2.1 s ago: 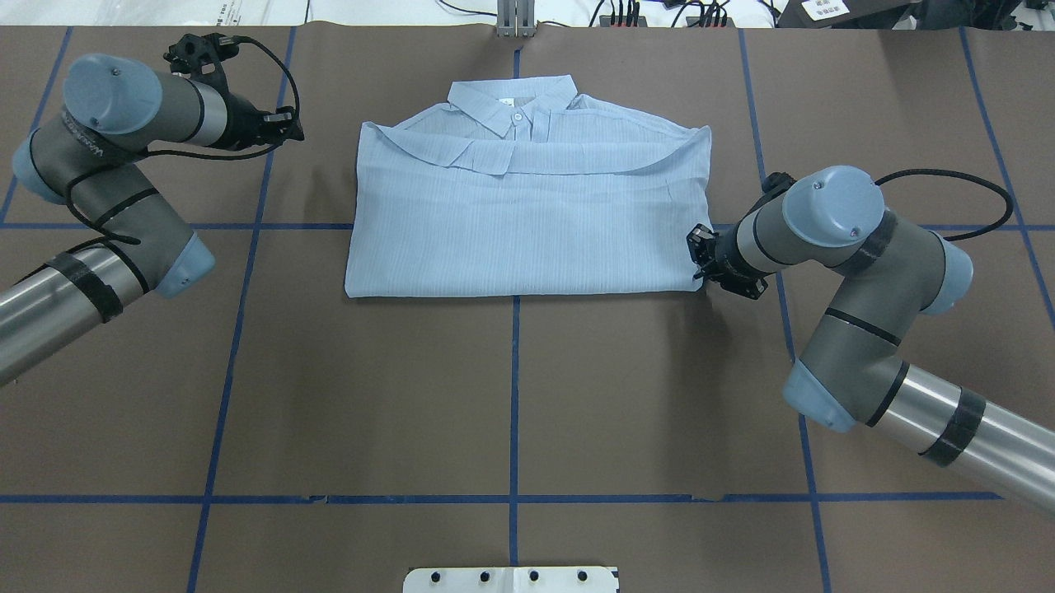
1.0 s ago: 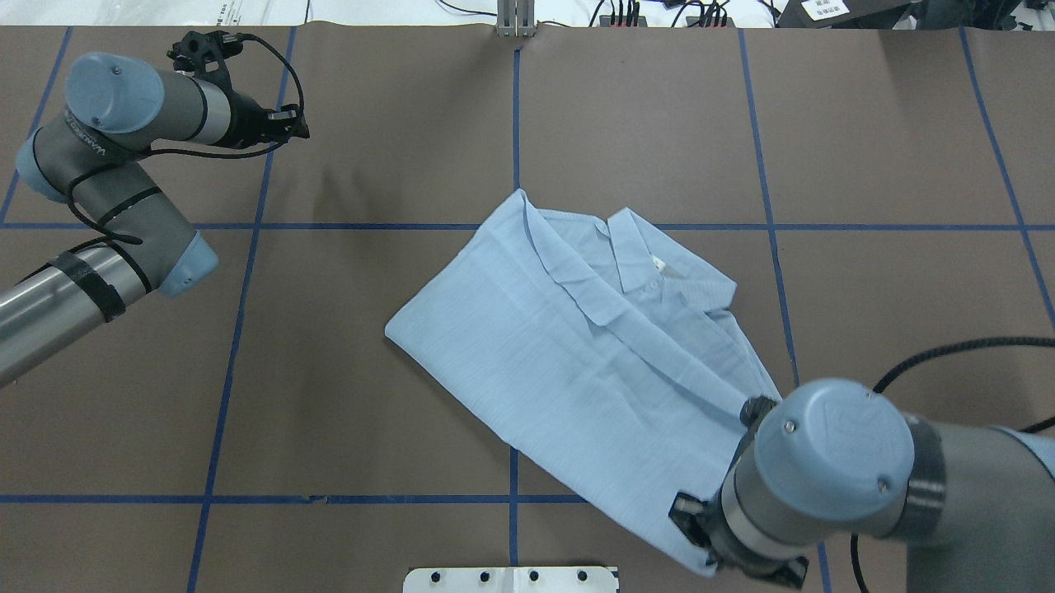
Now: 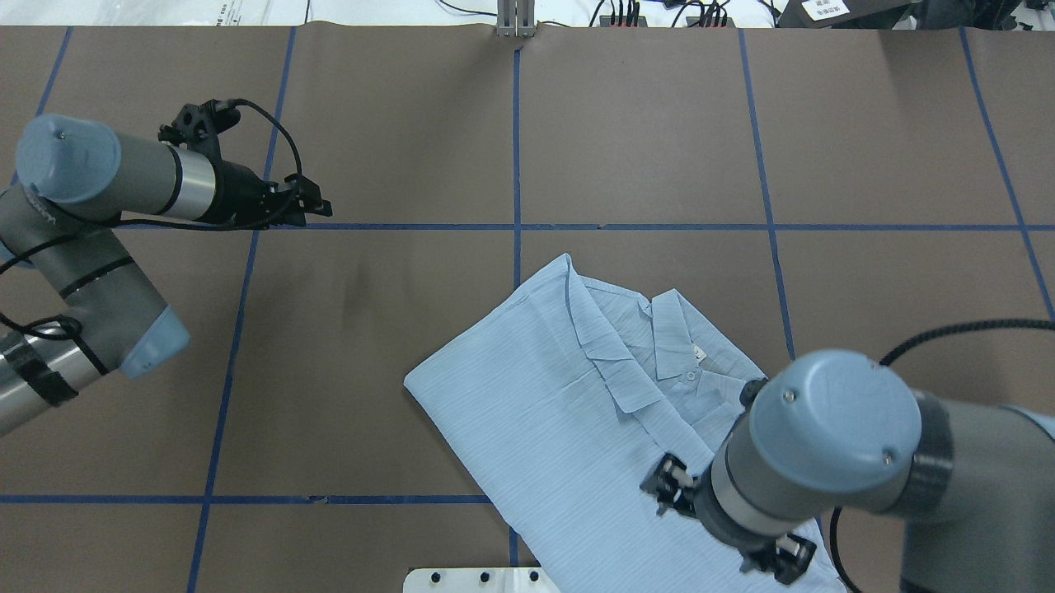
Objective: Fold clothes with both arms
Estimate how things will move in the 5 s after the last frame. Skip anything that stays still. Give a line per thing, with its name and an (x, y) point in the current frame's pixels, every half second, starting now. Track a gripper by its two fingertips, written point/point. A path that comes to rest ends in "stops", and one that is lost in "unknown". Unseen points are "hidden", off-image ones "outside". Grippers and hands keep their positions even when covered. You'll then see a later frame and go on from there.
robot's left gripper: (308, 221)/(333, 212) (356, 333)/(392, 312) (390, 417)/(426, 391) (406, 433)/(442, 407) (410, 425)/(445, 400) (420, 410)/(453, 385) (416, 400)/(448, 375) (415, 400)/(444, 378) (416, 400)/(440, 381) (423, 392)/(428, 388) (421, 349)/(421, 349)
robot's right gripper: (668, 517)/(737, 564) (678, 308)/(745, 347) (682, 252)/(743, 289) (683, 250)/(743, 287) (686, 253)/(746, 290) (686, 254)/(746, 290) (688, 257)/(747, 293) (687, 259)/(747, 294) (687, 259)/(746, 294) (688, 260)/(746, 294) (680, 255)/(737, 290)

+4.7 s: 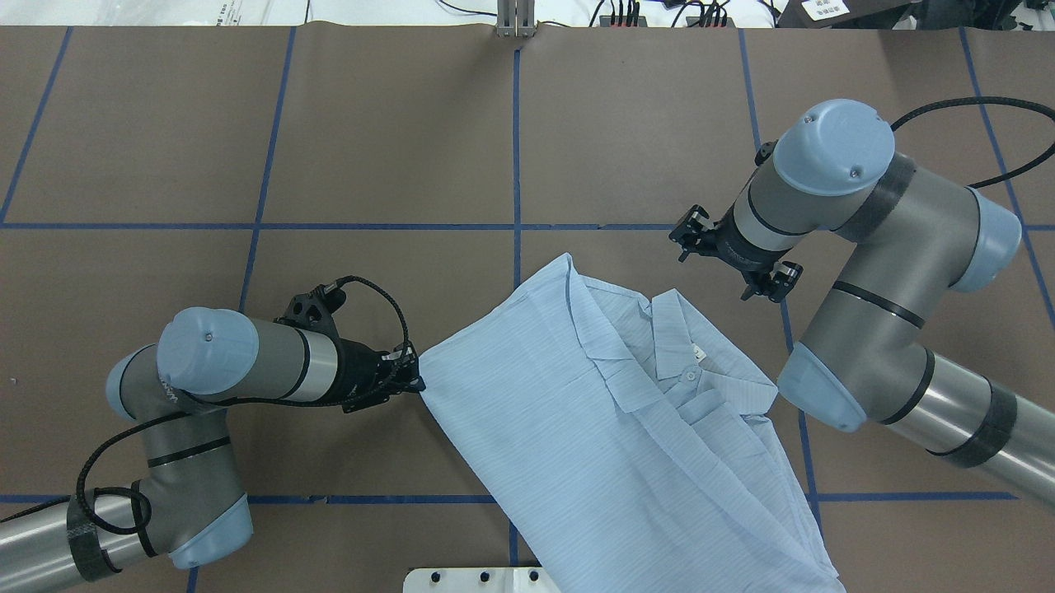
light blue collared shirt: (620, 438) (605, 411) (566, 353) (533, 306) stops
robot's left gripper: (423, 383)/(423, 383) (430, 300)/(430, 300) (440, 172)/(440, 172) (448, 121)/(448, 121) (391, 112)/(414, 98) (370, 119)/(398, 108) (368, 121)/(396, 111) (370, 122)/(399, 112) (371, 122)/(400, 112) (375, 120)/(403, 110) (380, 114)/(409, 104)
robot's right gripper: (685, 259)/(742, 293) (678, 254)/(735, 289) (678, 253)/(735, 288) (676, 254)/(732, 289) (647, 261)/(705, 294) (581, 331)/(641, 355) (566, 378)/(630, 379) (556, 408)/(619, 390) (572, 419)/(631, 397) (644, 397)/(702, 370) (661, 392)/(725, 374)

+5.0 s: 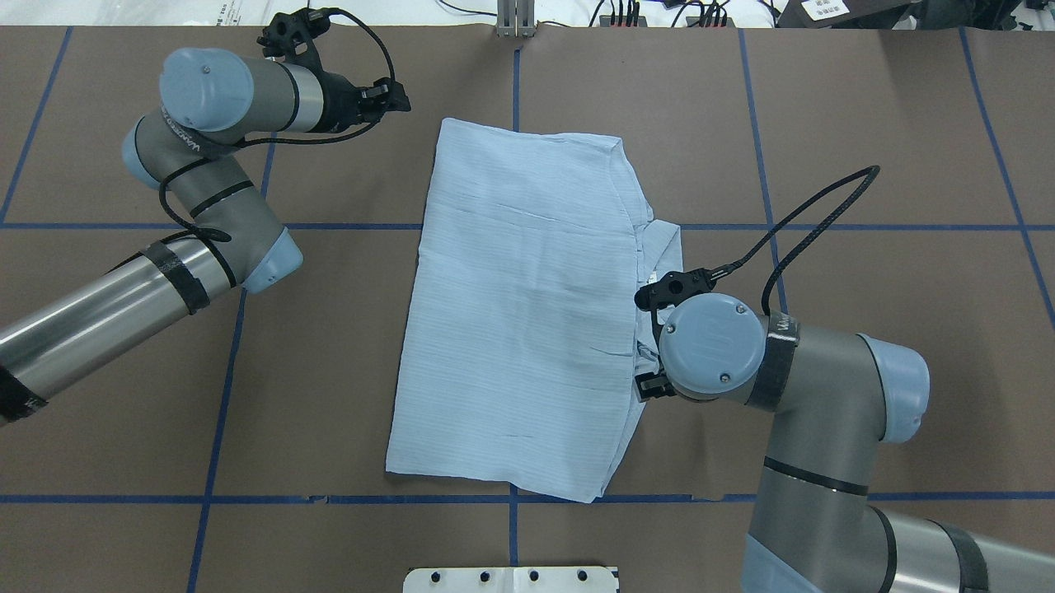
robot's left gripper: (380, 114)/(409, 104) (383, 113)/(412, 102) (385, 112)/(414, 101) (386, 112)/(415, 102) (387, 113)/(416, 102) (388, 112)/(417, 102) (389, 113)/(418, 103) (389, 114)/(418, 103) (389, 116)/(418, 106) (395, 153)/(423, 139) (375, 276)/(400, 254)
robot's right gripper: (663, 391)/(727, 372) (591, 407)/(654, 429) (552, 400)/(599, 446) (551, 421)/(584, 473) (556, 435)/(585, 490) (565, 454)/(593, 506) (569, 450)/(594, 498) (570, 452)/(590, 489) (582, 468)/(584, 472) (614, 473)/(615, 474) (620, 474)/(620, 475)

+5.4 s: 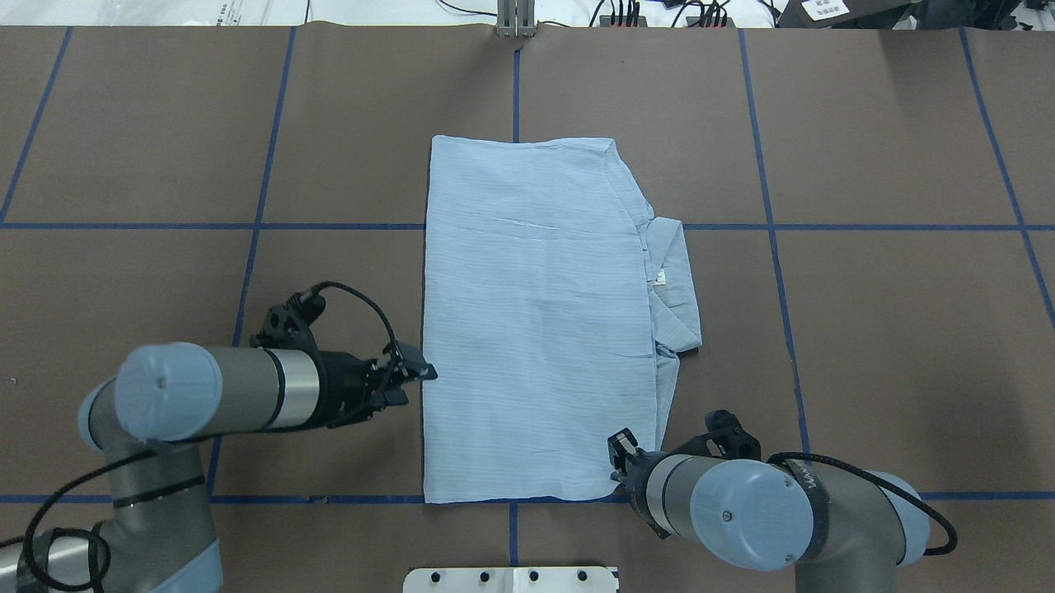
light blue collared shirt: (549, 318) (549, 318) (549, 318) (549, 318) (549, 318) (549, 318) (549, 314) (549, 293) (548, 269) (547, 245) (547, 232)
robot's left gripper: (408, 393)/(435, 371) (419, 475)/(450, 454) (418, 501)/(450, 482) (416, 499)/(447, 480) (420, 495)/(446, 480) (438, 488)/(438, 487) (449, 485)/(449, 485) (442, 408)/(442, 408) (426, 249)/(426, 249) (436, 178)/(436, 177) (449, 141)/(450, 141)
robot's right gripper: (619, 475)/(620, 476) (617, 475)/(618, 476) (618, 476)/(619, 477) (619, 475)/(620, 476) (619, 475)/(620, 476) (620, 475)/(620, 476) (620, 470)/(621, 471) (622, 394)/(623, 395) (610, 262)/(611, 263) (599, 204)/(599, 205) (605, 166)/(606, 167)

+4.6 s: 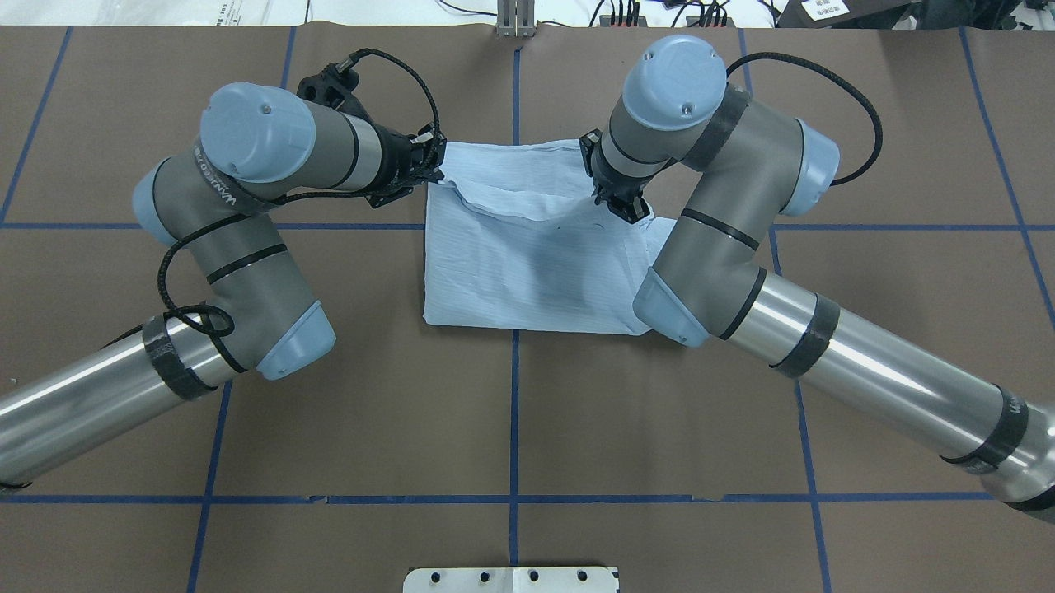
light blue collared shirt: (547, 242) (547, 230) (547, 220) (545, 214) stops
robot's left gripper: (439, 173)/(439, 172) (448, 136)/(449, 135) (436, 129)/(436, 129) (427, 129)/(427, 129) (417, 121)/(419, 119) (386, 109)/(408, 91) (308, 128)/(333, 120) (138, 142)/(164, 146) outside/(9, 170) outside outside
robot's right gripper: (600, 198)/(600, 199) (604, 161)/(604, 161) (590, 136)/(590, 137) (584, 129)/(585, 130) (586, 115)/(596, 129) (633, 82)/(672, 119) (733, 95)/(784, 118) (849, 110)/(904, 120) (928, 152)/(980, 153) (1007, 159)/outside (1046, 163)/outside

